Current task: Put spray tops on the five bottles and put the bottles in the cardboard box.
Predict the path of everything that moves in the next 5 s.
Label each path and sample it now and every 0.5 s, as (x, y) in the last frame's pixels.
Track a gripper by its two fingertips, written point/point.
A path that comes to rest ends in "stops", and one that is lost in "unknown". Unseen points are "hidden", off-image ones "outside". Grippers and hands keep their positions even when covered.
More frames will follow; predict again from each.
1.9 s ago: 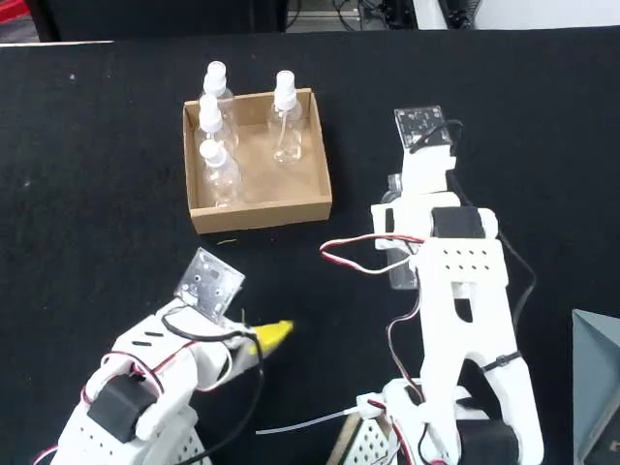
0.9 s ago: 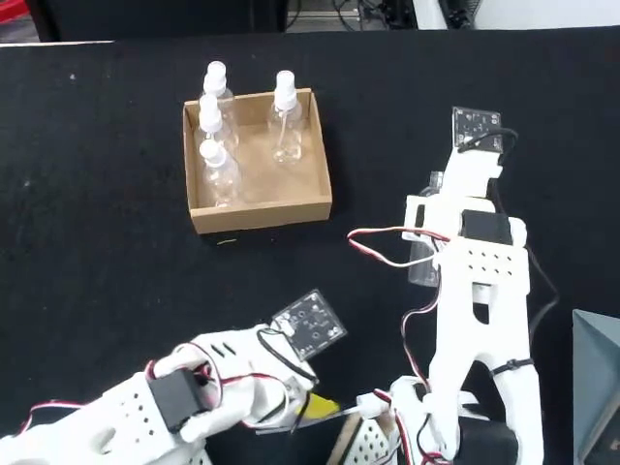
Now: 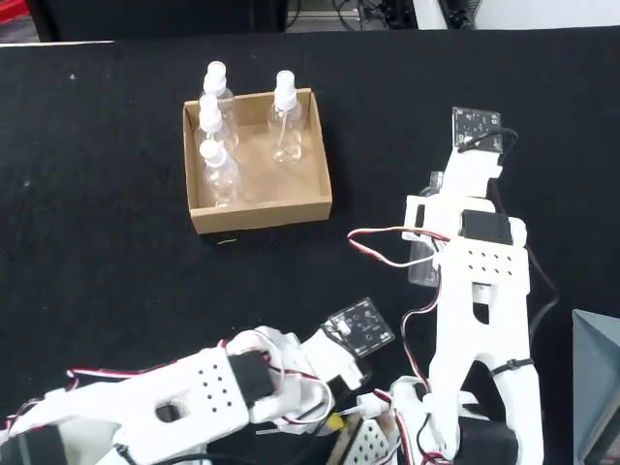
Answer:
clear plastic bottle: (431, 232) (439, 233) (439, 233) (439, 233) (439, 233) (442, 233) (447, 232) stops
white spray top with tube: (341, 413) (341, 413) (341, 398) (328, 364) (300, 328) (294, 318) (294, 315) (294, 312) (307, 302) (314, 296) (304, 304)
left gripper: (347, 425)/(349, 395) (348, 424)/(348, 400) (353, 403)/(350, 386) (344, 366)/(338, 352) (320, 325)/(310, 313) (316, 315)/(305, 302) (317, 312)/(306, 299) (319, 310)/(307, 295) (337, 300)/(326, 285) (348, 295)/(336, 280) (342, 297)/(329, 283)
right gripper: (425, 189)/(454, 191) (434, 189)/(463, 193) (434, 189)/(463, 193) (434, 189)/(463, 193) (434, 189)/(463, 193) (438, 189)/(468, 193) (444, 188)/(473, 193) (449, 188)/(479, 194) stops

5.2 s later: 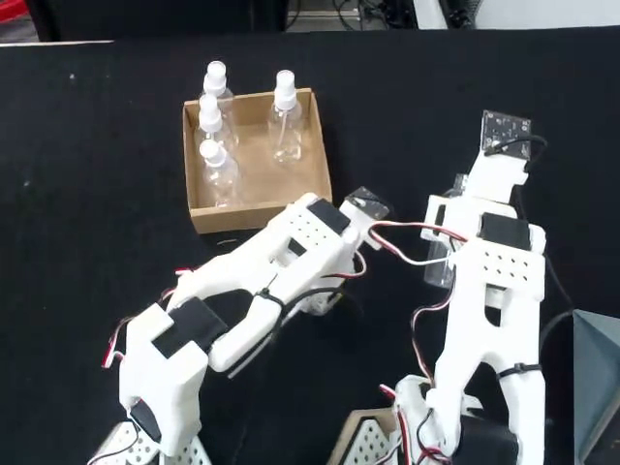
clear plastic bottle: (451, 233) (451, 232) (451, 231) (446, 226) (441, 221) (429, 218) (388, 224) (347, 229) (308, 242) (277, 262) (261, 278)
white spray top with tube: (296, 310) (291, 312) (284, 316) (270, 304) (257, 292) (241, 277) (218, 245) (195, 214) (176, 193) (159, 189) (150, 186)
left gripper: (338, 297)/(325, 284) (333, 298)/(320, 285) (327, 299)/(314, 286) (311, 285)/(293, 273) (294, 270)/(273, 260) (274, 252)/(250, 244) (241, 219)/(218, 216) (209, 186)/(185, 188) (184, 165)/(160, 169) (161, 159)/(138, 168) (149, 154)/(126, 166)
right gripper: (449, 190)/(479, 196) (449, 189)/(479, 195) (449, 187)/(479, 193) (440, 188)/(472, 192) (431, 190)/(466, 191) (414, 194)/(453, 192) (370, 211)/(409, 198) (325, 227)/(366, 205) (285, 250)/(325, 218) (256, 274)/(293, 238) (242, 293)/(276, 252)

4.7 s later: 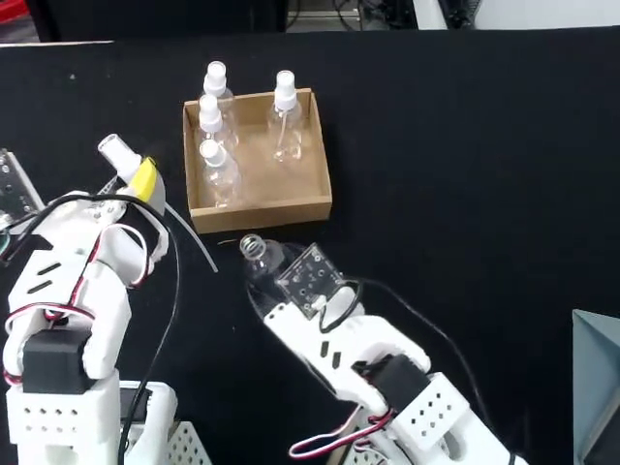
clear plastic bottle: (267, 269) (257, 283) (255, 287) (255, 288) (255, 288) (255, 288) (256, 288) (254, 285) (254, 282) (254, 280) (262, 275)
white spray top with tube: (151, 188) (149, 184) (165, 186) (170, 187) (175, 194) (182, 203) (188, 212) (203, 227) (217, 238) (233, 248) (241, 251)
left gripper: (150, 157)/(128, 169) (148, 151)/(125, 164) (165, 152)/(141, 162) (172, 153)/(148, 162) (177, 161)/(153, 169) (183, 171)/(158, 177) (189, 181)/(164, 186) (207, 199)/(181, 201) (223, 211)/(196, 211) (242, 225)/(215, 221) (250, 229)/(222, 223)
right gripper: (246, 282)/(283, 244) (239, 300)/(271, 258) (237, 304)/(268, 261) (237, 304)/(268, 261) (238, 304)/(269, 261) (238, 304)/(269, 261) (238, 304)/(269, 261) (236, 301)/(267, 259) (233, 298)/(265, 256) (232, 297)/(264, 254) (238, 294)/(270, 249)

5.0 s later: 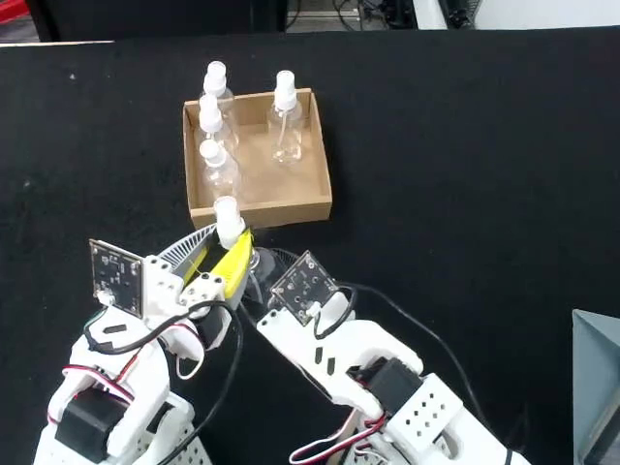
clear plastic bottle: (262, 275) (263, 275) (263, 276) (263, 277) (271, 272) (277, 267) (272, 268) (266, 270) stops
white spray top with tube: (241, 251) (255, 262) (254, 262) (254, 263) (261, 256) (268, 249) (263, 250) (260, 255) (265, 260) stops
left gripper: (250, 229)/(222, 223) (270, 239)/(223, 228) (249, 226)/(199, 222) (227, 212)/(175, 216) (208, 205)/(157, 212) (187, 201)/(139, 213) (190, 201)/(144, 213) (221, 211)/(175, 216) (248, 226)/(202, 221) (249, 228)/(202, 220) (244, 229)/(197, 219)
right gripper: (238, 294)/(270, 249) (238, 294)/(271, 249) (240, 293)/(273, 251) (241, 292)/(274, 252) (249, 283)/(284, 247) (255, 277)/(292, 243) (249, 279)/(285, 243) (242, 281)/(278, 245) stops

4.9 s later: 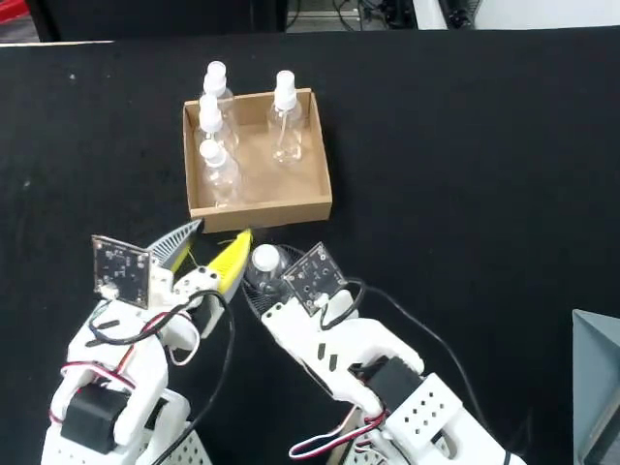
clear plastic bottle: (268, 273) (268, 272) (268, 270) (262, 275) (254, 283) (249, 289) (250, 288) (263, 261) (275, 220) (281, 181) (279, 163)
white spray top with tube: (266, 264) (266, 262) (266, 260) (260, 265) (252, 273) (249, 280) (251, 281) (267, 254) (280, 211) (283, 168) (280, 147)
left gripper: (250, 230)/(202, 219) (221, 226)/(175, 222) (193, 222)/(147, 225) (196, 223)/(150, 226) (221, 228)/(175, 226) (238, 232)/(193, 226) (210, 223)/(165, 224) (178, 220)/(134, 229) (171, 222)/(127, 232) stops
right gripper: (242, 281)/(279, 245) (241, 279)/(278, 243) (240, 276)/(277, 240) (235, 282)/(271, 244) (229, 293)/(261, 251) (225, 299)/(256, 256) (225, 300)/(257, 257) (236, 268)/(276, 230) (246, 222)/(293, 191) (252, 181)/(302, 157) (253, 160)/(300, 141)

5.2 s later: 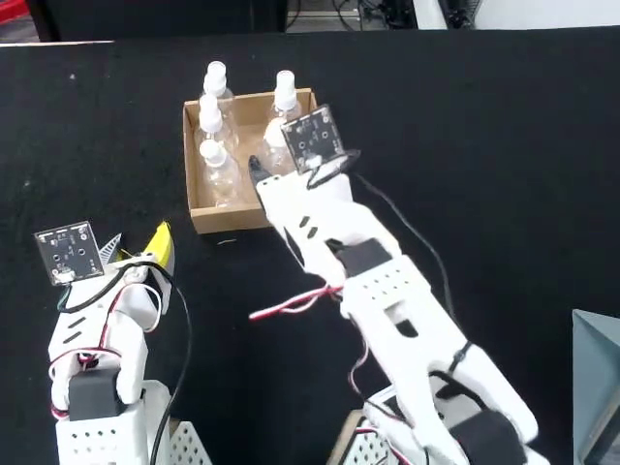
clear plastic bottle: (277, 159) (278, 153) (279, 165) (279, 167) (281, 167) (288, 166) stops
white spray top with tube: (278, 142) (277, 135) (276, 146) (276, 148) (278, 148) (286, 146) stops
right gripper: (252, 156)/(298, 138) (256, 151)/(299, 136) (255, 164)/(300, 147) (255, 166)/(300, 149) (257, 166)/(302, 150) (264, 163)/(310, 149) (266, 167)/(315, 150) (267, 173)/(325, 151) (270, 178)/(332, 152) (274, 181)/(338, 154) (279, 185)/(346, 156)

